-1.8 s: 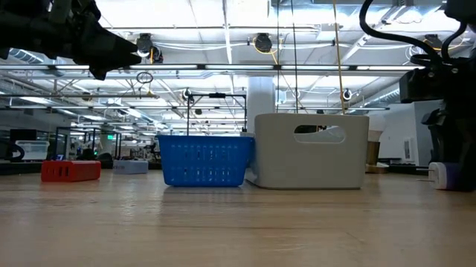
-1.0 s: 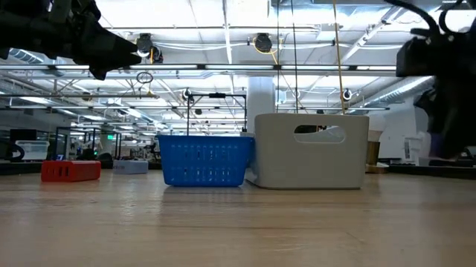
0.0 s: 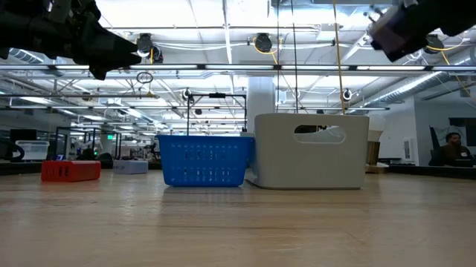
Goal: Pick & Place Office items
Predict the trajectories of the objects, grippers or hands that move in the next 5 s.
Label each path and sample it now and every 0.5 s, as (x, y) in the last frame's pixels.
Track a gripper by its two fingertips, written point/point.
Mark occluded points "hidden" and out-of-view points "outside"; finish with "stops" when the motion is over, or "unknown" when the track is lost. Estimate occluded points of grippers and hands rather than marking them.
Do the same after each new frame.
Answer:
white and purple plug adapter: (388, 31) (362, 19) (338, 39) (334, 53) (333, 56) (308, 57) (285, 69) (282, 83) (279, 96) (277, 104) hidden
robot's right gripper: (391, 32)/(374, 45) (360, 18)/(347, 29) (334, 40)/(330, 46) (325, 55)/(324, 59) (331, 51)/(327, 58) (302, 53)/(299, 60) (284, 68)/(280, 74) (280, 67)/(278, 72) (284, 77)/(283, 80) (276, 124)/(276, 125) (280, 151)/(279, 151)

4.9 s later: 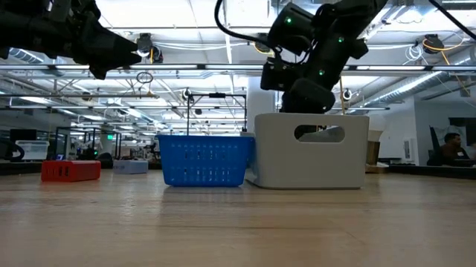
robot's right gripper: (279, 147)/(278, 148) (281, 162)/(280, 161) (281, 162)/(280, 161) (281, 162)/(280, 161) (280, 157)/(278, 156) (282, 99)/(279, 105) (323, 43)/(307, 59) outside/(366, 29) outside/(432, 119) outside/(469, 184) outside/(468, 181)

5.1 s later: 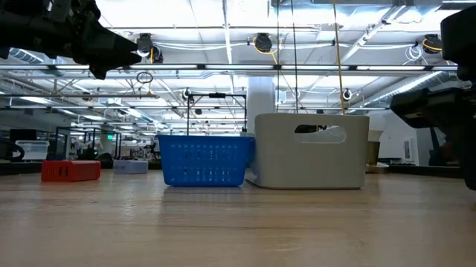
dark purple box with label: hidden hidden hidden (456, 50) (417, 36) (357, 22) (325, 43) (316, 42) (304, 44) (292, 46) (284, 44)
robot's left gripper: (142, 58)/(139, 47) (142, 58)/(139, 47) (142, 58)/(139, 47) (142, 58)/(139, 47) (142, 58)/(139, 47) (142, 56)/(139, 45) (143, 55)/(139, 44) (155, 40)/(154, 28) (202, 47)/(203, 37) (247, 44)/(250, 38) (274, 28)/(278, 20)
robot's right gripper: outside/(466, 181) outside outside outside/(470, 126) (416, 27)/(403, 33) (360, 43)/(354, 45) (327, 55)/(327, 57) (317, 51)/(316, 53) (307, 58)/(306, 60) (298, 56)/(297, 60) (286, 56)/(284, 59)

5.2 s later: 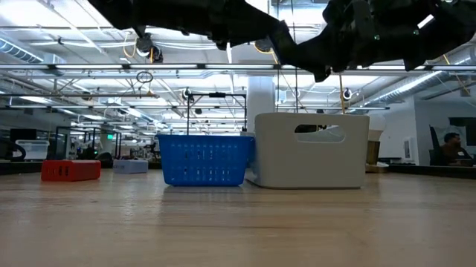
dark purple box with label: (283, 42) (285, 29) (284, 28) (285, 23) (284, 18) (261, 24) (232, 43) (209, 82) (195, 115) (194, 136) (194, 149)
robot's left gripper: (274, 31)/(278, 23) (273, 34)/(277, 26) (275, 27)/(277, 23) (276, 22)/(277, 19) (275, 14)/(276, 11) (259, 26)/(260, 24) (218, 30)/(218, 27) (190, 70)/(191, 67) (190, 114)/(190, 112) (192, 131)/(192, 130) (191, 142)/(191, 141)
robot's right gripper: (285, 54)/(284, 57) (286, 43)/(284, 47) (286, 44)/(284, 47) (286, 43)/(284, 47) (290, 46)/(286, 55) (316, 29)/(309, 39) (332, 26)/(324, 37) stops

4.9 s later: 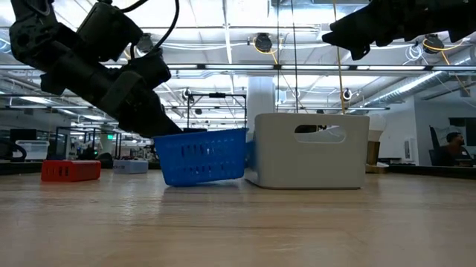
dark purple box with label: (195, 148) (193, 156) (191, 160) (190, 162) (190, 162) (190, 162) (190, 167) (191, 174) stops
robot's left gripper: (191, 143)/(190, 142) (192, 141)/(192, 140) (197, 134)/(197, 130) (196, 103)/(192, 89) (187, 125)/(185, 114) (189, 120)/(189, 116) (193, 144)/(193, 143) (208, 133)/(208, 132) (196, 51)/(196, 49) (153, 25)/(153, 23) (137, 43)/(136, 42)
robot's right gripper: (331, 27)/(325, 37) (332, 27)/(325, 37) (332, 29)/(325, 39) (332, 30)/(325, 40) (331, 25)/(324, 36) (331, 24)/(324, 35) (331, 24)/(324, 34) (331, 24)/(324, 35) (333, 24)/(326, 35) (339, 22)/(331, 33) (339, 50)/(335, 58)

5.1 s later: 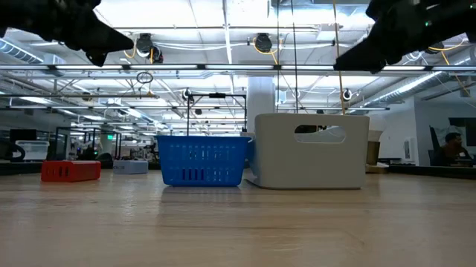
small blue box: hidden hidden hidden hidden hidden hidden hidden hidden hidden (306, 111) (302, 87)
robot's left gripper: (134, 44)/(133, 43) (125, 50)/(125, 49) (126, 54)/(126, 53) (127, 52)/(126, 51) (127, 52)/(126, 51) (127, 53)/(127, 51) (127, 53)/(127, 51) (127, 54)/(127, 52) (134, 75)/(134, 70) (156, 74)/(157, 61) (177, 71)/(180, 51)
robot's right gripper: (338, 61)/(336, 66) (340, 92)/(340, 93) (338, 126)/(343, 124) (330, 149)/(336, 148) (329, 167)/(333, 165) (327, 175)/(331, 173) (337, 181)/(340, 180) (336, 179)/(338, 178) (323, 144)/(325, 145) (312, 109)/(311, 111) (305, 83)/(303, 85)

